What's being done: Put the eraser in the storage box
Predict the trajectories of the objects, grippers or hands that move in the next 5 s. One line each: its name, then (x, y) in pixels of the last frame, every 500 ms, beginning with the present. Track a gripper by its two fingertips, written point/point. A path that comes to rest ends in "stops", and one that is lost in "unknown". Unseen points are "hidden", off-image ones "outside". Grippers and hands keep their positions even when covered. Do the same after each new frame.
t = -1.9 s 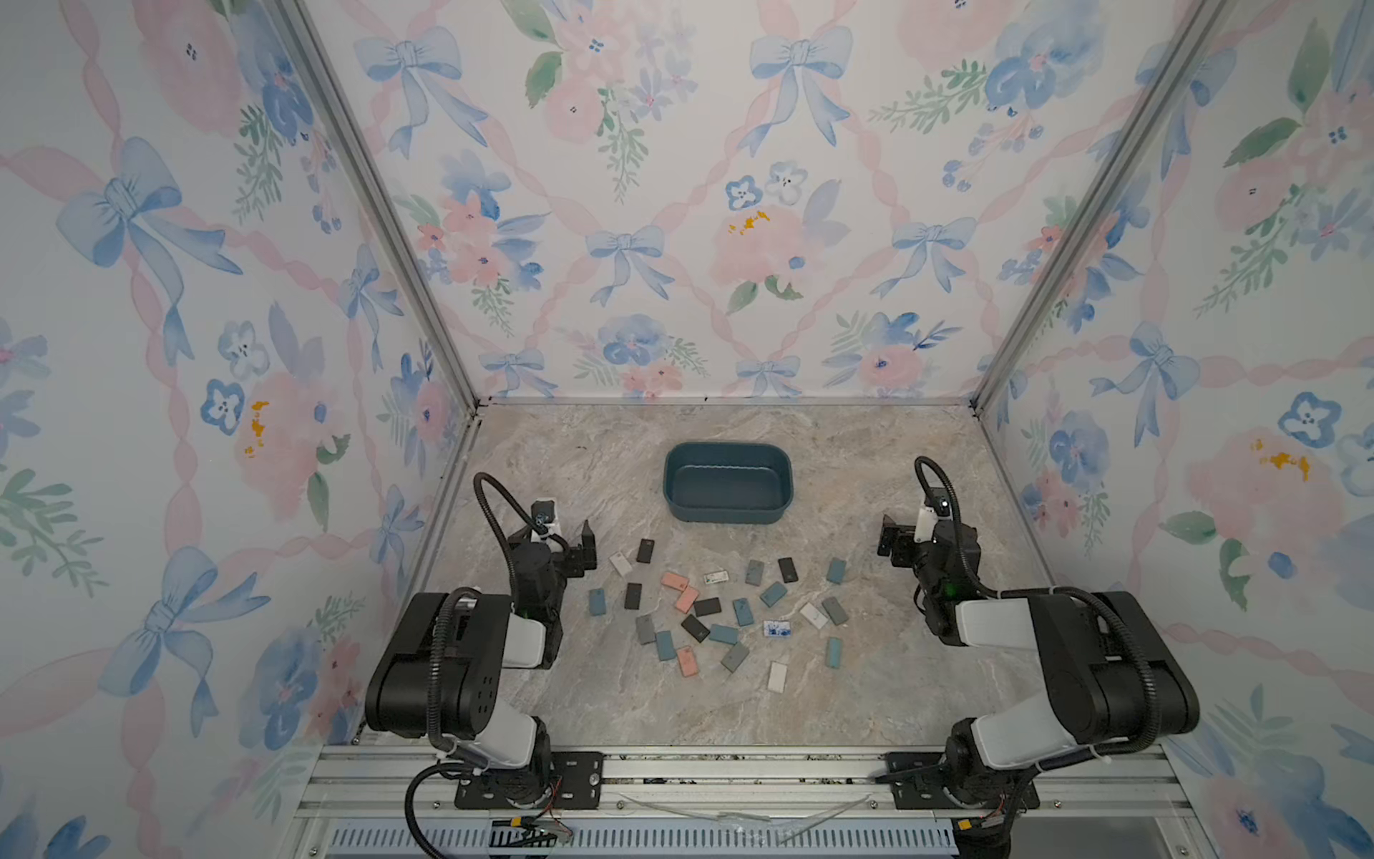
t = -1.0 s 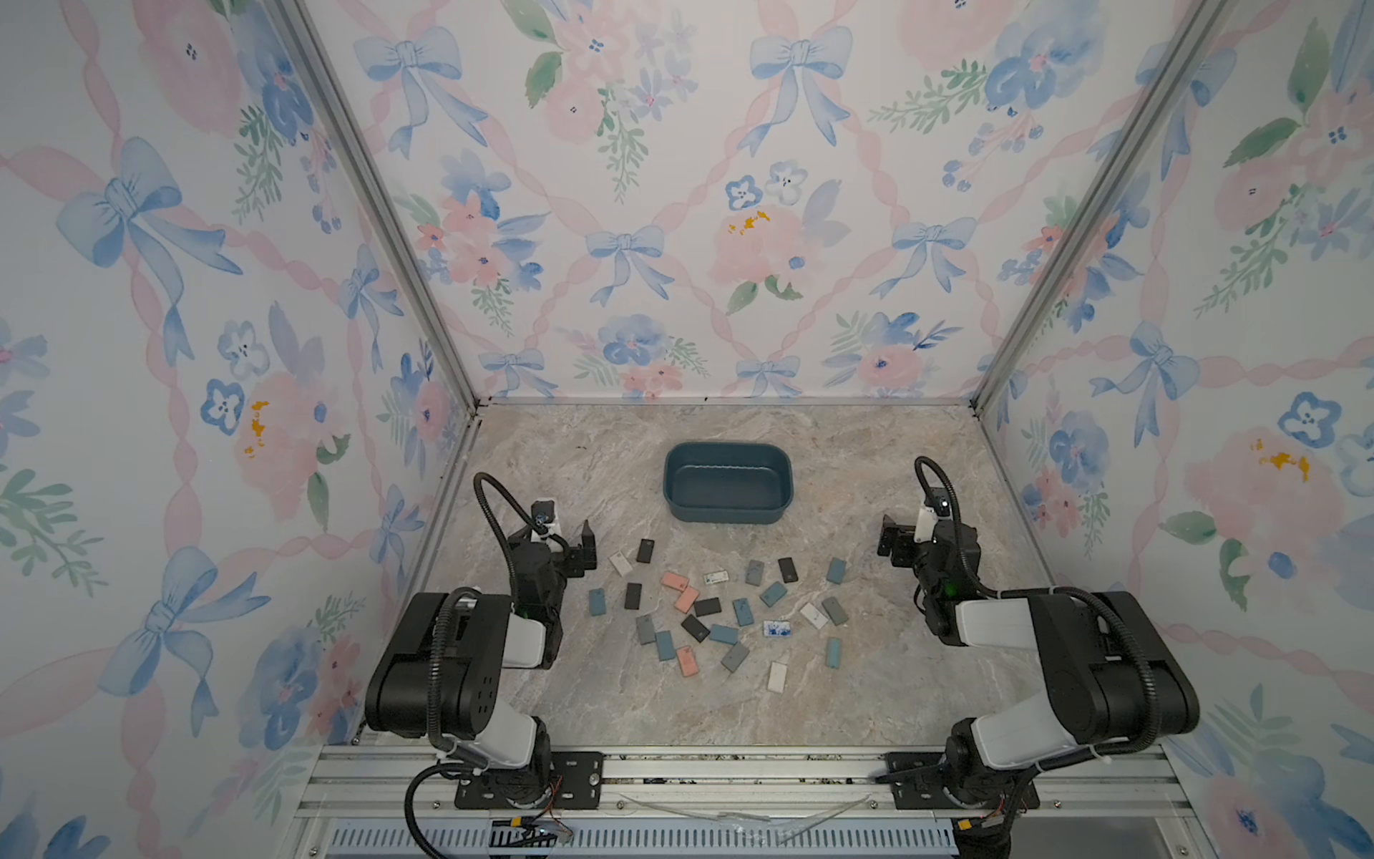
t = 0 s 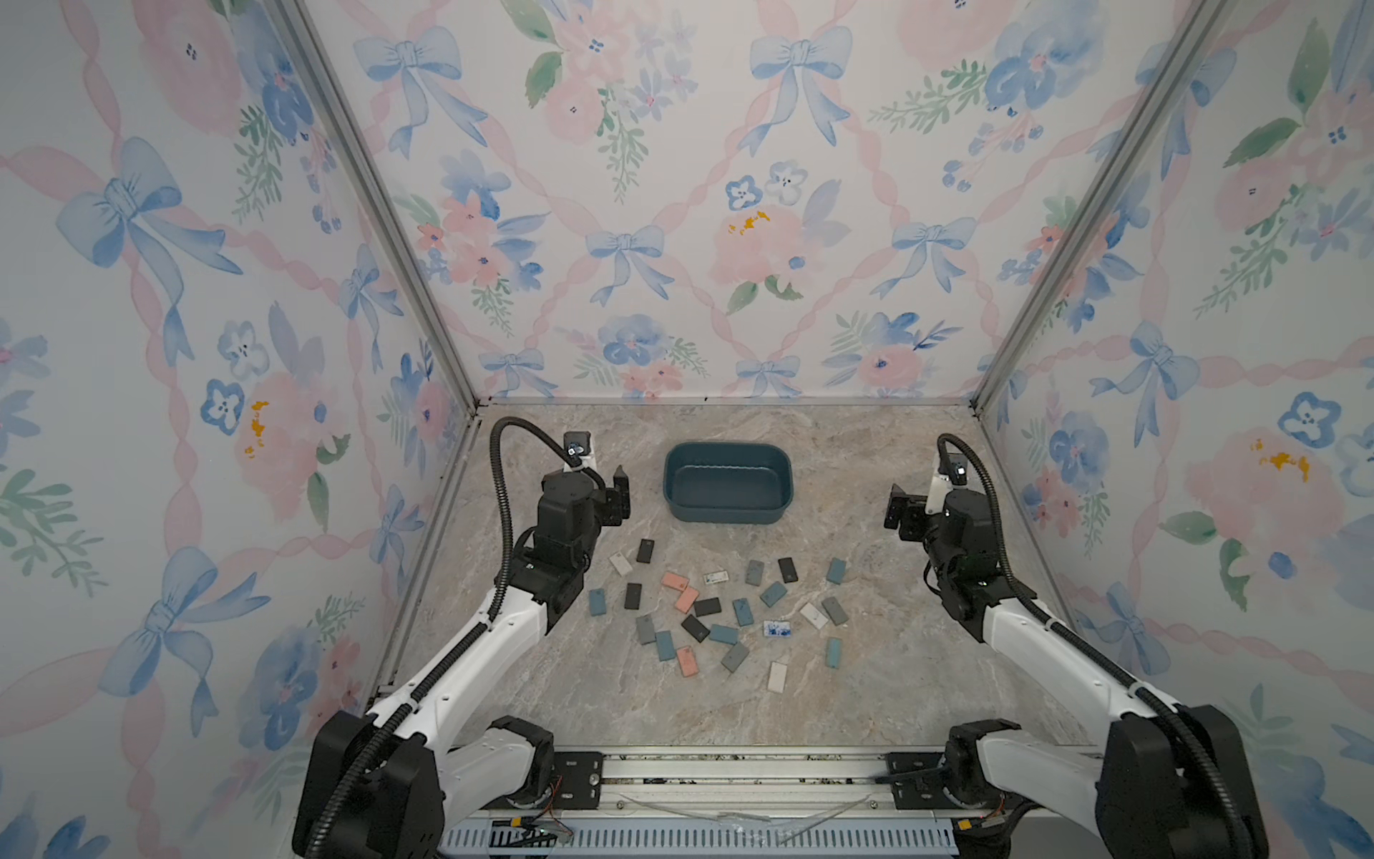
robot's left gripper: (575, 468)/(620, 468) (588, 490)/(629, 493) stops
robot's right gripper: (892, 488)/(949, 491) (862, 546)/(907, 549) (835, 573)/(873, 579) (824, 569)/(853, 575) (826, 567)/(851, 572) (832, 569)/(845, 572) (833, 565)/(844, 567) (800, 485)/(813, 486) (759, 463)/(771, 462) (749, 468)/(761, 467) (752, 473)/(766, 473)

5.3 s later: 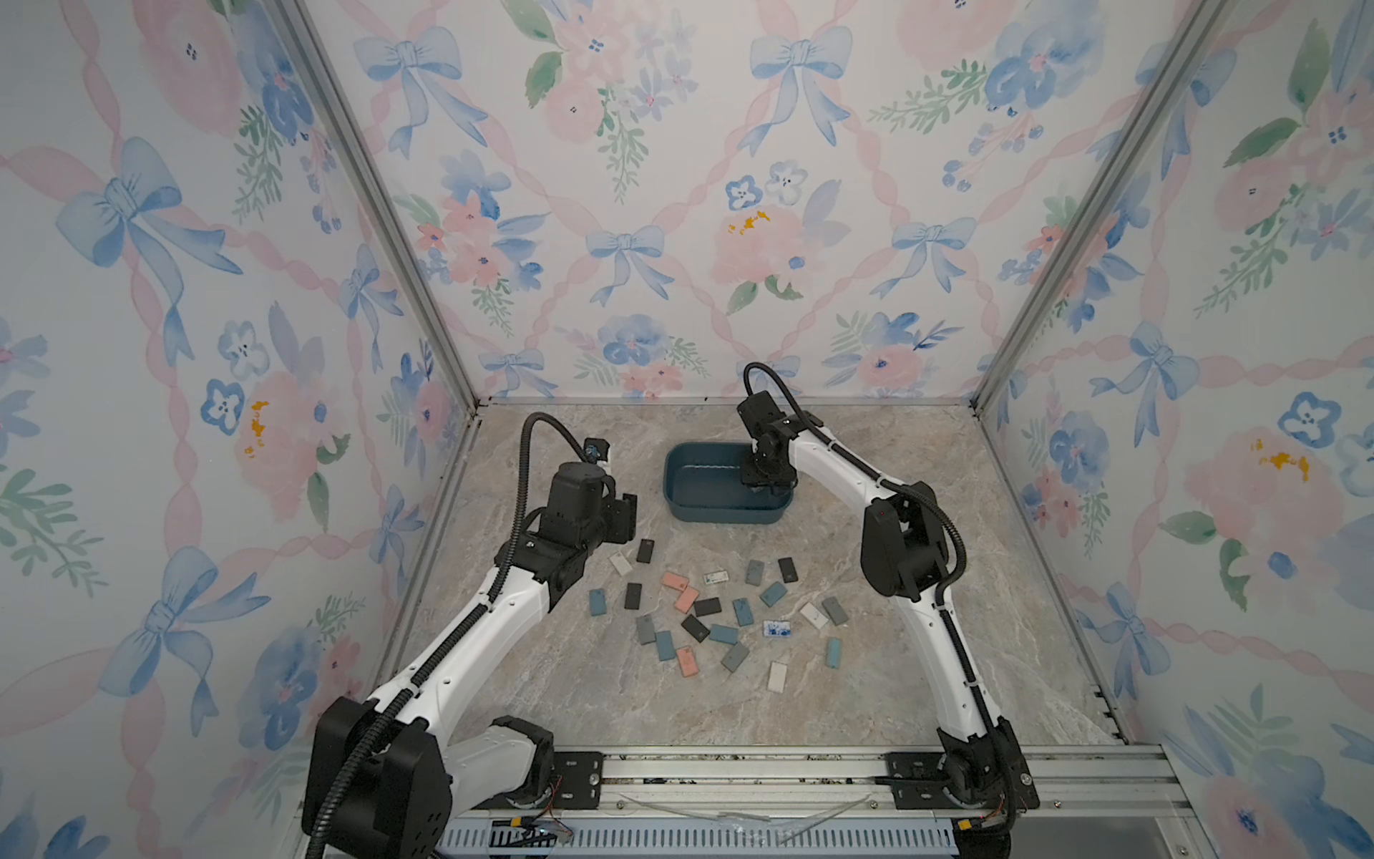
robot's left gripper: (594, 497)/(632, 501) (593, 500)/(631, 504) (593, 536)/(628, 533) (585, 585)/(615, 575) (575, 610)/(604, 598) (578, 613)/(604, 603) (589, 605)/(600, 601) (596, 605)/(606, 601) (624, 550)/(634, 547) (667, 488)/(677, 487) (701, 469)/(710, 469)
robot's right gripper: (751, 478)/(767, 477) (750, 464)/(770, 464) (766, 453)/(793, 452) (785, 474)/(814, 472) (787, 477)/(815, 476) (787, 480)/(815, 480) (792, 479)/(820, 479) (795, 479)/(823, 479) (800, 478)/(828, 479) (808, 481)/(836, 482) (814, 488)/(842, 491)

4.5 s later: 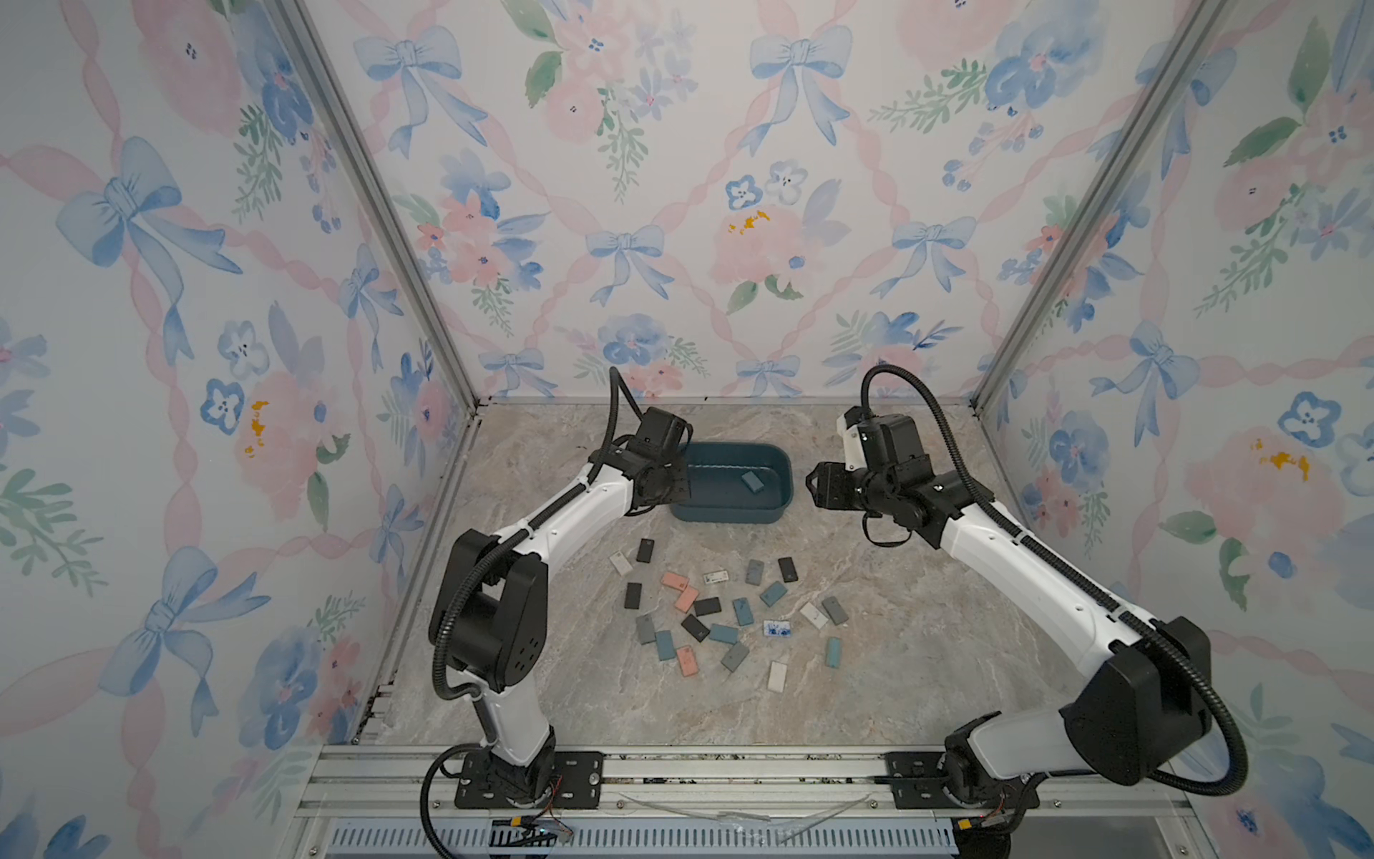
robot's left gripper: (667, 488)/(677, 487) (701, 469)/(710, 469) (700, 481)/(708, 482) (693, 482)/(712, 482) (695, 471)/(715, 472) (708, 448)/(729, 451) (700, 485)/(722, 489) (672, 512)/(694, 513) (661, 513)/(683, 513) stops
robot's right gripper: (808, 481)/(836, 482) (814, 488)/(842, 491) (815, 494)/(843, 497) (815, 496)/(843, 499) (819, 494)/(847, 498) (825, 512)/(853, 515) (827, 548)/(855, 551) (828, 591)/(857, 593) (828, 608)/(856, 609) stops

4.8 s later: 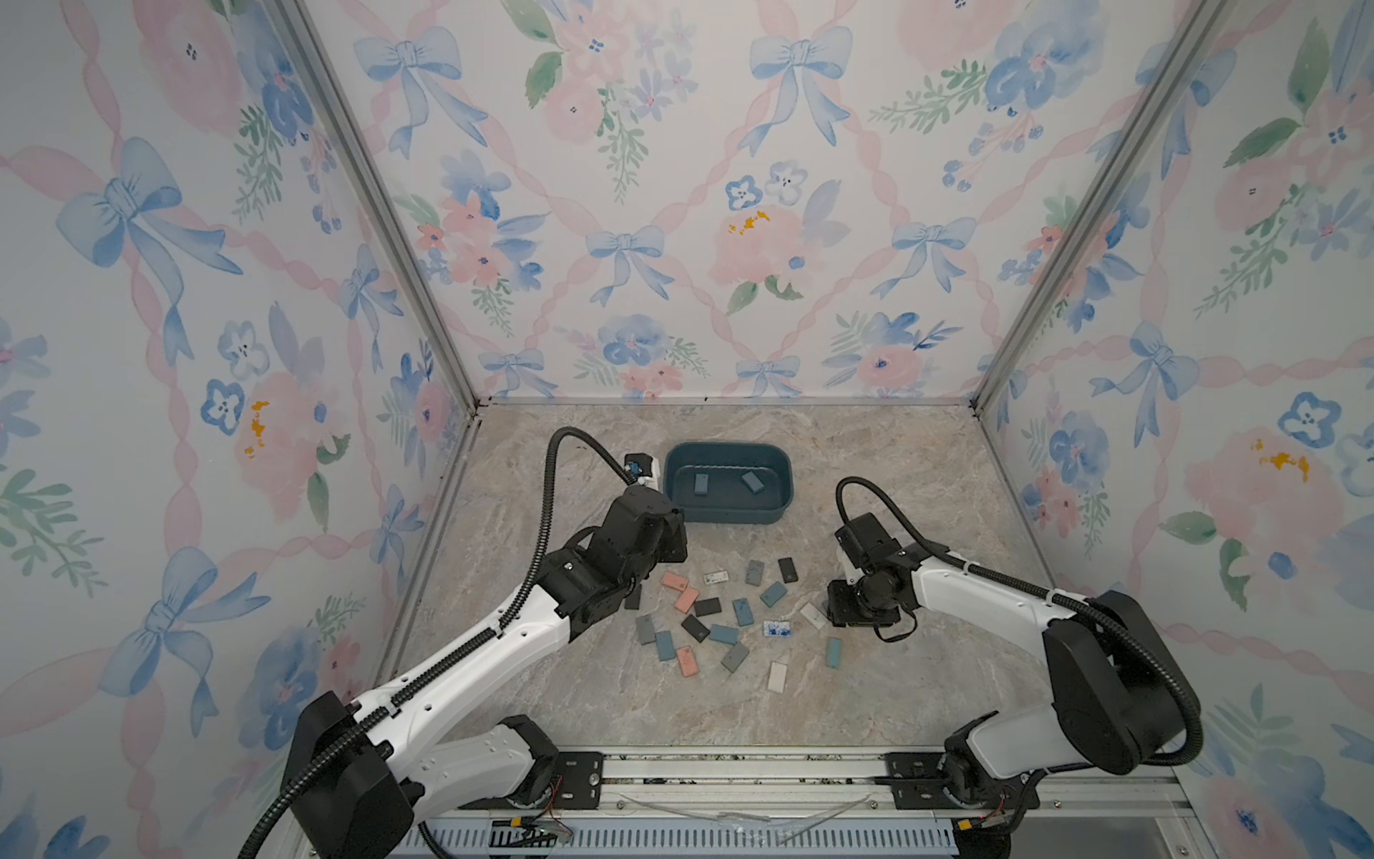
grey eraser: (835, 610) hidden hidden hidden hidden hidden hidden hidden hidden hidden (730, 485)
robot's left gripper: (660, 514)/(682, 514) (656, 518)/(678, 517) (656, 518)/(678, 517) (655, 519)/(677, 518) (655, 520)/(676, 519) (654, 519)/(676, 518) (649, 521)/(671, 520) (639, 527)/(660, 525) stops
robot's right gripper: (828, 618)/(854, 618) (829, 617)/(854, 617) (829, 615)/(852, 615) (827, 611)/(849, 611) (830, 610)/(844, 610) (831, 609)/(843, 609) (819, 571)/(831, 570) (777, 495)/(789, 495) (742, 468)/(753, 467) (724, 476)/(735, 475) (723, 485)/(736, 483)

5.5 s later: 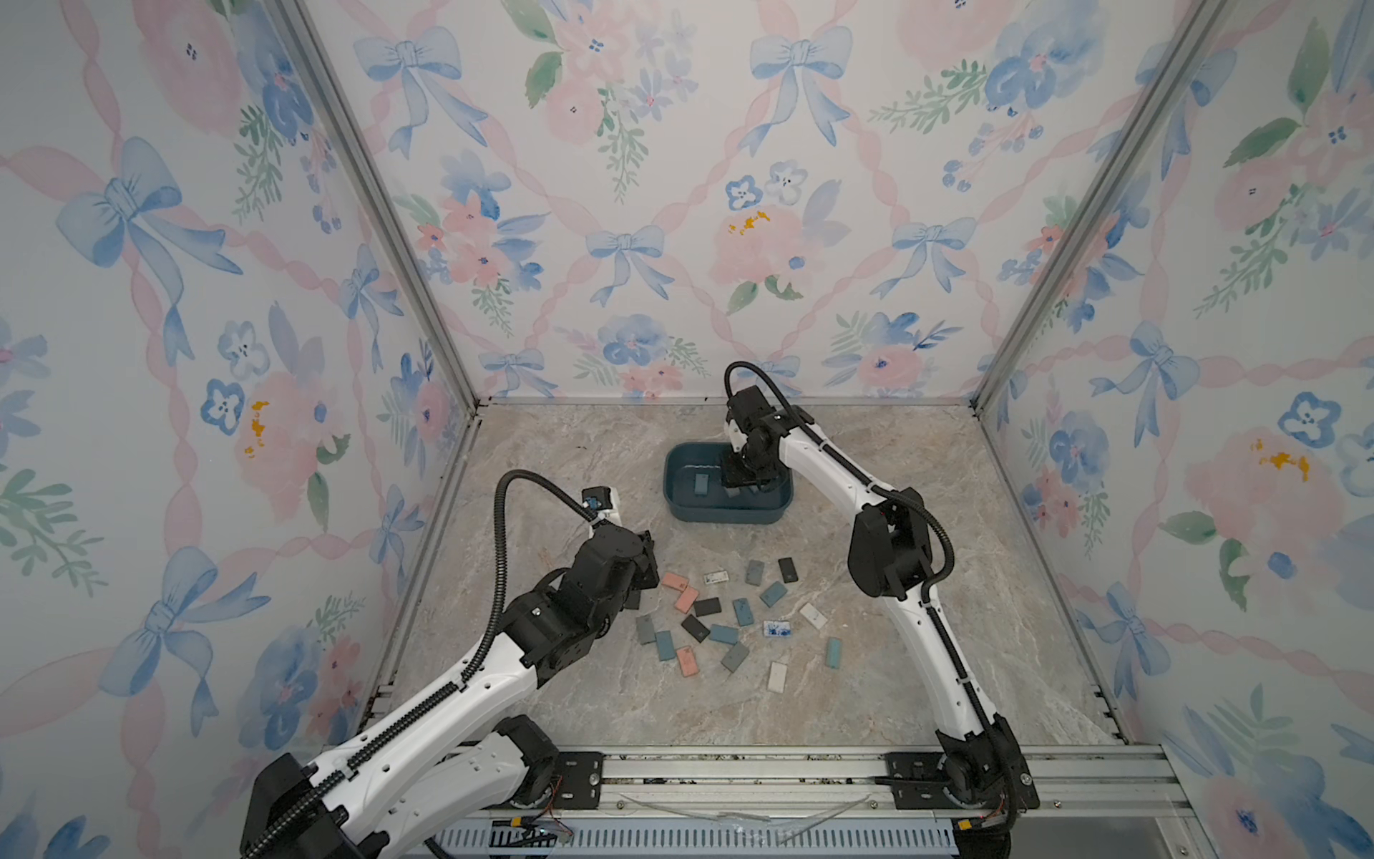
robot's left gripper: (628, 539)/(649, 536) (630, 541)/(653, 536) (619, 545)/(644, 538) (611, 552)/(635, 543) (610, 565)/(634, 552) (608, 568)/(630, 555) stops
robot's right gripper: (721, 482)/(738, 480) (731, 451)/(753, 449) (765, 469)/(790, 465) (786, 481)/(813, 479) (803, 491)/(830, 490) (803, 489)/(830, 489) (803, 489)/(830, 489) (804, 492)/(830, 492) stops

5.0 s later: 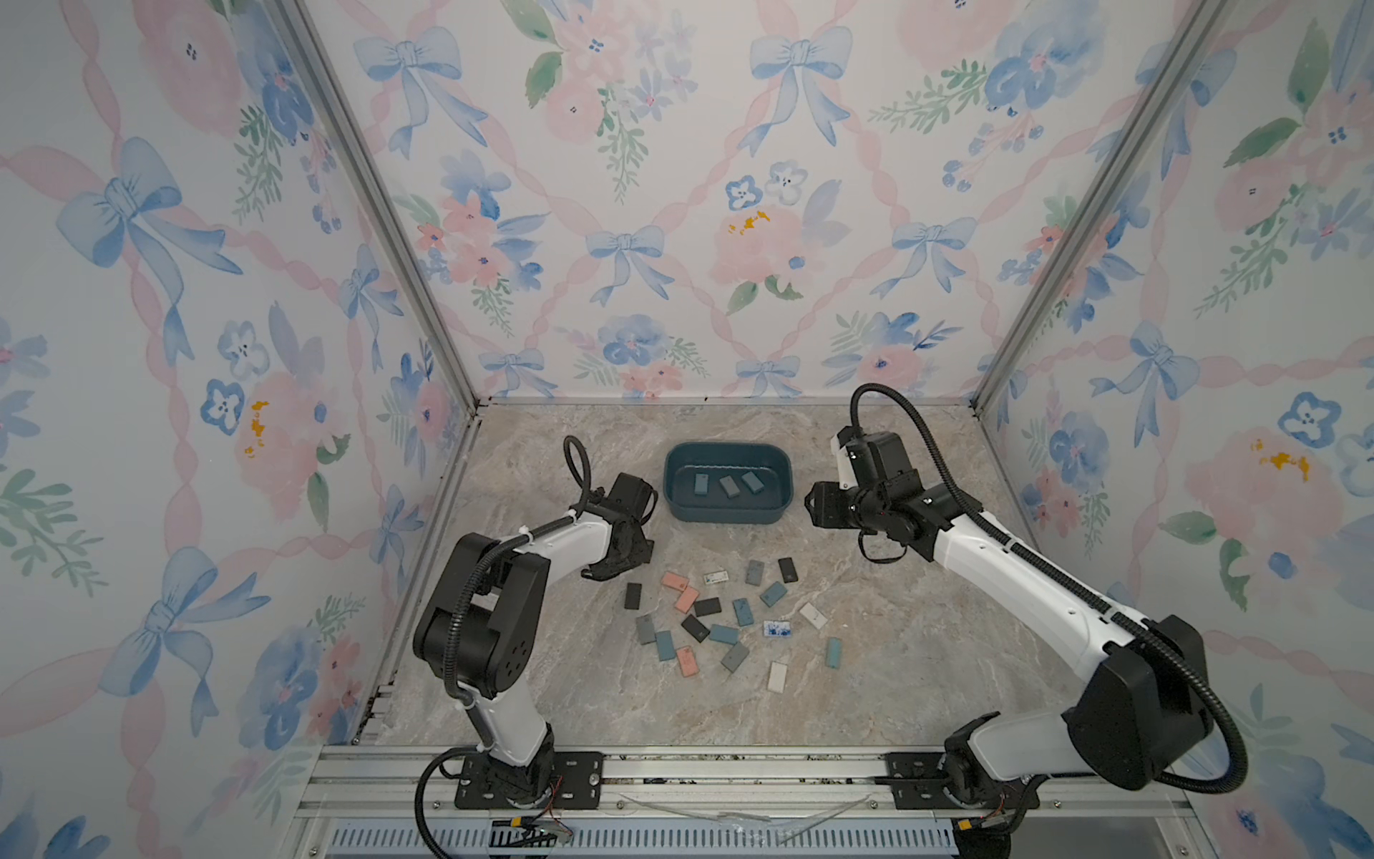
robot's left gripper: (618, 565)/(627, 561) (618, 566)/(627, 563) (627, 531)/(637, 528) (678, 469)/(687, 467) (709, 473)/(717, 472) (713, 483)/(726, 481) (713, 481)/(730, 479) (718, 443)/(737, 442) (677, 482)/(698, 481) (638, 500)/(660, 497) (634, 508)/(656, 504)
robot's right gripper: (807, 501)/(833, 502) (807, 501)/(833, 502) (806, 501)/(832, 502) (817, 496)/(844, 498) (837, 503)/(865, 506) (840, 504)/(868, 508) (841, 504)/(869, 507) (821, 520)/(850, 522) (796, 547)/(825, 548) (781, 566)/(809, 566) (776, 564)/(802, 564)

